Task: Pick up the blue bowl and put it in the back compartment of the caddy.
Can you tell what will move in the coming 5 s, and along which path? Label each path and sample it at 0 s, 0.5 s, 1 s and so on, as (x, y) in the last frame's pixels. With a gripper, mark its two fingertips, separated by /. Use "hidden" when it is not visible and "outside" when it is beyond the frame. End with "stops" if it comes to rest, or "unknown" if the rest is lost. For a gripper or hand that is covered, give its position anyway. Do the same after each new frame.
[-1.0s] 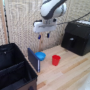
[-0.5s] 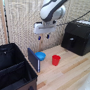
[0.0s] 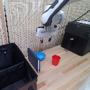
blue bowl: (40, 56) (40, 56) (40, 56) (40, 56) (40, 56) (40, 55) (41, 48) (38, 40) (33, 33) (26, 30) (14, 38)
gripper: (49, 41)/(43, 42) (49, 47)/(42, 48) (49, 52)/(43, 54) (49, 55)/(42, 56) (47, 57)/(44, 57) (46, 55)/(45, 55) (46, 47)/(46, 47) (45, 39)/(45, 39) (41, 33)/(40, 33) (33, 31)/(33, 31) (23, 35)/(23, 35)

